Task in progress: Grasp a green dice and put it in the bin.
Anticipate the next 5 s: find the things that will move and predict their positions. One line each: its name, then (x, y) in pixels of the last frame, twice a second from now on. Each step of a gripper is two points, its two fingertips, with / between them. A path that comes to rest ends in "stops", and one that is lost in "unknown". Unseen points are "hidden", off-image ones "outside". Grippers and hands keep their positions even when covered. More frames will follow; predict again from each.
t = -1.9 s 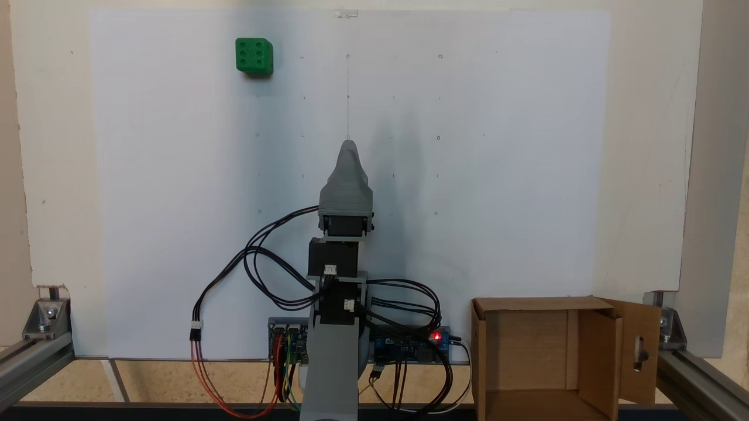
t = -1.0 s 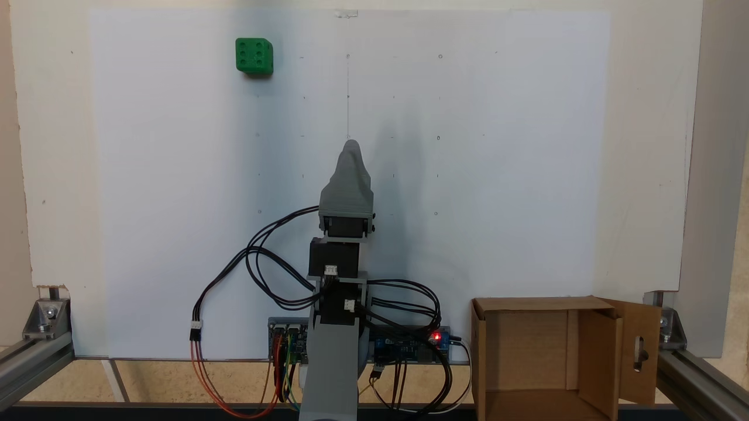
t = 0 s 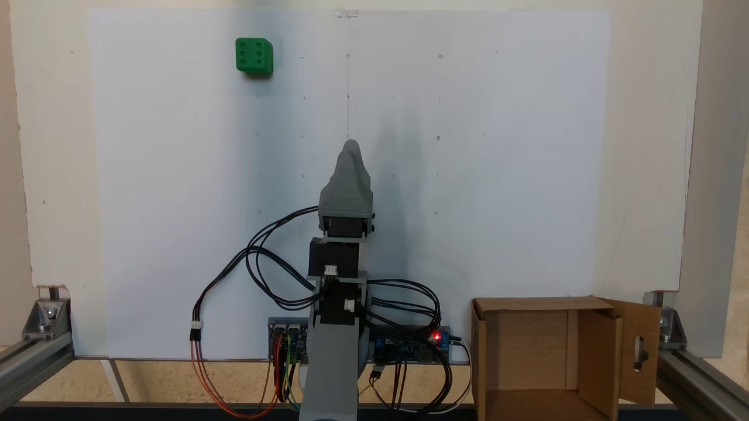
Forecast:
gripper: (338, 186)/(344, 165) (341, 164)/(346, 152) (359, 98)/(361, 115) (349, 70)/(343, 118) (257, 35)/(264, 94) (211, 5)/(224, 67) outside/(228, 50) outside/(224, 43) outside/(228, 38) outside/(225, 32) outside/(224, 33)

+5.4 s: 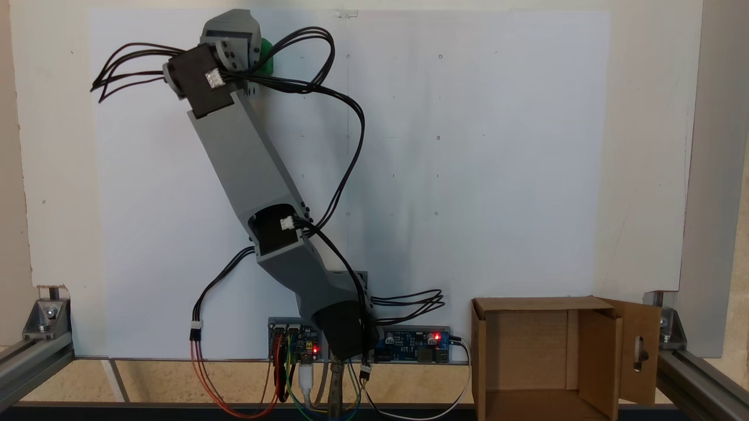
green dice: (254, 57) (254, 57) (254, 57) (255, 60) hidden hidden hidden (538, 395) (528, 379) (534, 359) hidden
gripper: outside/(221, 29) outside/(231, 35) outside/(235, 32) (235, 4)/(236, 30) outside/(231, 25) (356, 16)/(343, 44) (615, 207)/(587, 220) outside (597, 396)/(571, 398) (590, 349)/(549, 358) (681, 288)/(618, 299)

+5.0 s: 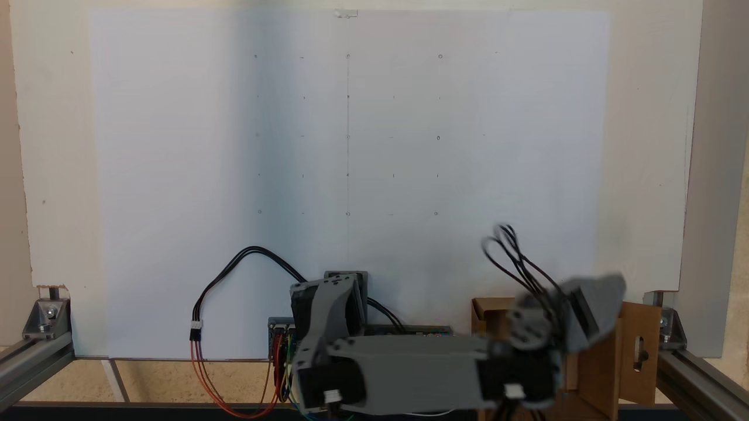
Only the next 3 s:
gripper: (681, 288)/(618, 299) (461, 73)/(433, 108) (332, 92)/(332, 113) (357, 107)/(353, 108) (351, 152)/(349, 135) (347, 199)/(346, 167) (346, 211)/(345, 177)

